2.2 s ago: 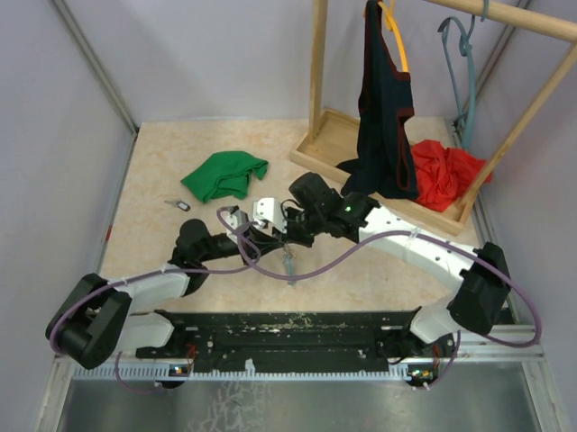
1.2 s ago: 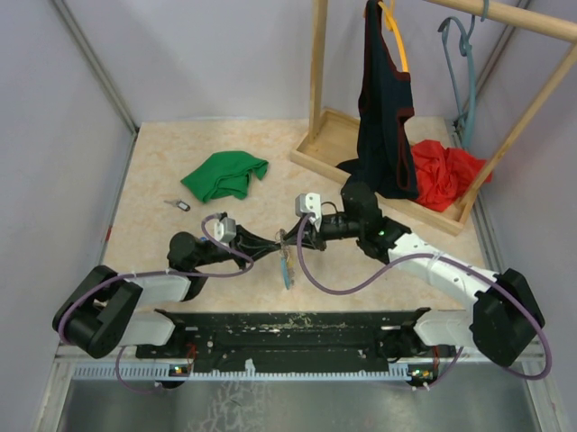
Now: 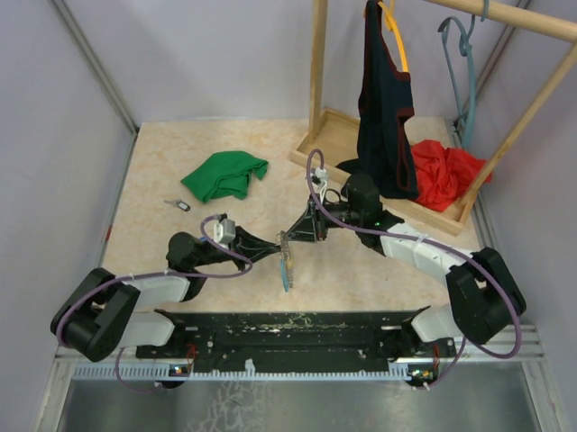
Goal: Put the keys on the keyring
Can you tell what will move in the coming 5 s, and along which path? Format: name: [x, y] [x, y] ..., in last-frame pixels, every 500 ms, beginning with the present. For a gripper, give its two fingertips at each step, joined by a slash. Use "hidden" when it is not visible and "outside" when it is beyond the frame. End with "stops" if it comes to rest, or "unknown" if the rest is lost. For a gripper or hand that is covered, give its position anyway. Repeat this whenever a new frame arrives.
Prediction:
keyring with light blue handle: [286, 263] [285, 264] [284, 267] [283, 267] [284, 260] [282, 251] [288, 254] [286, 249] [283, 244] [280, 239] [271, 255]
key with yellow tag: [289, 262] [289, 263] [289, 264] [289, 262] [290, 256] [289, 255] [290, 248] hidden hidden hidden hidden
robot's left gripper: [280, 247]/[280, 247] [280, 247]/[280, 247] [280, 248]/[280, 248] [280, 248]/[280, 248] [275, 240]/[277, 250] [277, 234]/[279, 240] [280, 231]/[281, 235] [281, 233]/[281, 233] [280, 229]/[280, 229] [273, 216]/[273, 216] [271, 232]/[271, 232]

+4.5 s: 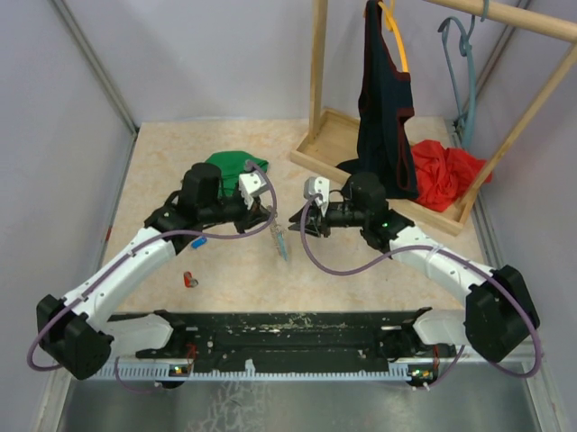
keyring with light blue handle: [279, 239] [271, 255] [277, 256] [280, 259] [277, 255] [276, 253] [275, 254] [278, 254] [278, 254] [278, 255] [277, 247]
robot's left gripper: [272, 217]/[272, 217] [271, 232]/[271, 232] [276, 235]/[276, 235] [276, 236]/[276, 237] [266, 232]/[267, 235] [269, 236]/[270, 240] [268, 231]/[269, 236] [268, 232]/[270, 237] [270, 233]/[271, 237] [274, 235]/[274, 235] [276, 226]/[276, 226]
robot's right gripper: [288, 227]/[288, 221] [281, 231]/[281, 225] [277, 236]/[277, 231] [277, 235]/[276, 235] [276, 233]/[276, 233] [275, 233]/[275, 232] [275, 232]/[275, 231] [275, 233]/[275, 233] [275, 234]/[275, 234] [275, 235]/[275, 234] [285, 238]/[285, 232]

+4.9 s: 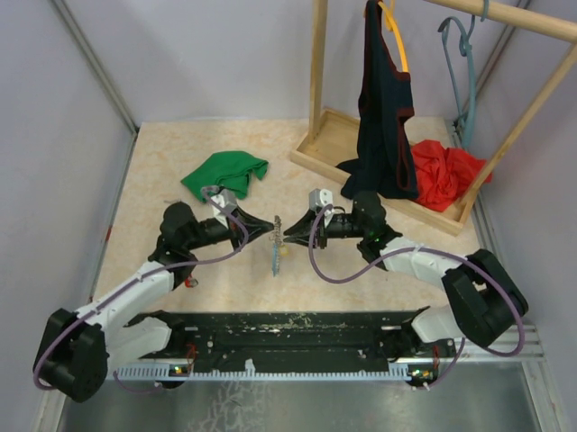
keyring with light blue handle: [277, 247] [278, 251] [283, 254] [286, 255] [285, 255] [285, 255] [284, 256] [288, 257] stops
key with yellow tag: [283, 249] [284, 254] [287, 256] [289, 255] [289, 254] [289, 255] [289, 258] [293, 260] stops
robot's left gripper: [274, 226]/[274, 226] [278, 231]/[278, 231] [278, 234]/[278, 234] [280, 236]/[280, 236] [281, 236]/[281, 236] [282, 235]/[282, 237] [253, 223]/[259, 229] [201, 235]/[223, 228] [181, 246]/[194, 235] [186, 247]/[192, 242] [193, 246]/[195, 244]

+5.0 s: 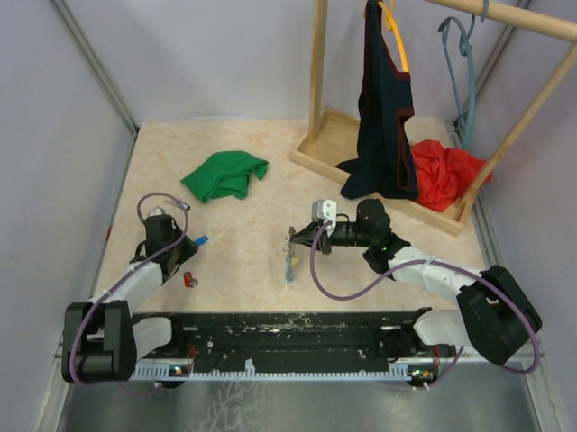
key with blue tag: [198, 242] [200, 240] hidden [207, 236] [208, 235] [212, 235] [233, 235] [234, 236] [236, 236] [238, 234] [242, 232]
robot's left gripper: [193, 247]/[195, 245] [195, 243]/[198, 240] [210, 241]/[215, 238] [197, 234]/[205, 230] [197, 234]/[203, 232] [203, 233]/[203, 233] [234, 233]/[234, 233] [225, 231]/[230, 231] [224, 239]/[230, 241] [224, 237]/[230, 239] [231, 236]/[235, 238]

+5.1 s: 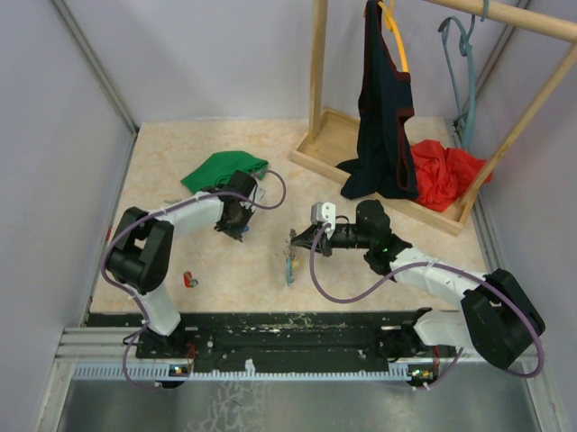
key with blue tag: [243, 231] [244, 232] [244, 232] [245, 231] [247, 229] [262, 225] [288, 225] [288, 247] stops
robot's left gripper: [233, 235]/[237, 237] [233, 236]/[237, 239] [236, 233]/[239, 235] [238, 235]/[238, 235] [243, 231]/[243, 231] [261, 225]/[261, 225] [293, 221]/[293, 221] [277, 229]/[283, 235] [272, 229]/[277, 242] [277, 238]/[278, 250] [278, 237]/[279, 246]

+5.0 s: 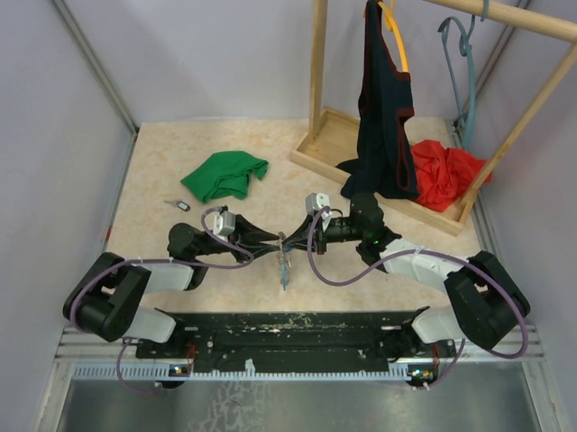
keyring with light blue handle: [284, 262] [283, 262] [283, 262] [284, 264] [285, 262] [276, 259] [278, 259] [280, 259] [280, 259] [276, 254] [268, 246]
key with yellow tag: [288, 264] [287, 265] [287, 265] [288, 268] [290, 264] [282, 252] [283, 254] [285, 255] [284, 254] hidden hidden
robot's left gripper: [279, 238]/[279, 246] [280, 241]/[280, 246] [279, 240]/[279, 245] [281, 244]/[281, 244] [278, 241]/[278, 241] [271, 236]/[271, 236] [274, 233]/[274, 233] [275, 236]/[275, 236] [276, 237]/[276, 237] [269, 228]/[269, 228] [256, 222]/[256, 222]
robot's right gripper: [282, 244]/[282, 243] [282, 245]/[282, 244] [281, 244]/[281, 244] [281, 245]/[281, 244] [285, 246]/[285, 242] [287, 238]/[288, 231] [279, 235]/[279, 230] [278, 235]/[278, 234] [276, 235]/[276, 234] [284, 233]/[285, 227] [294, 237]/[300, 233]

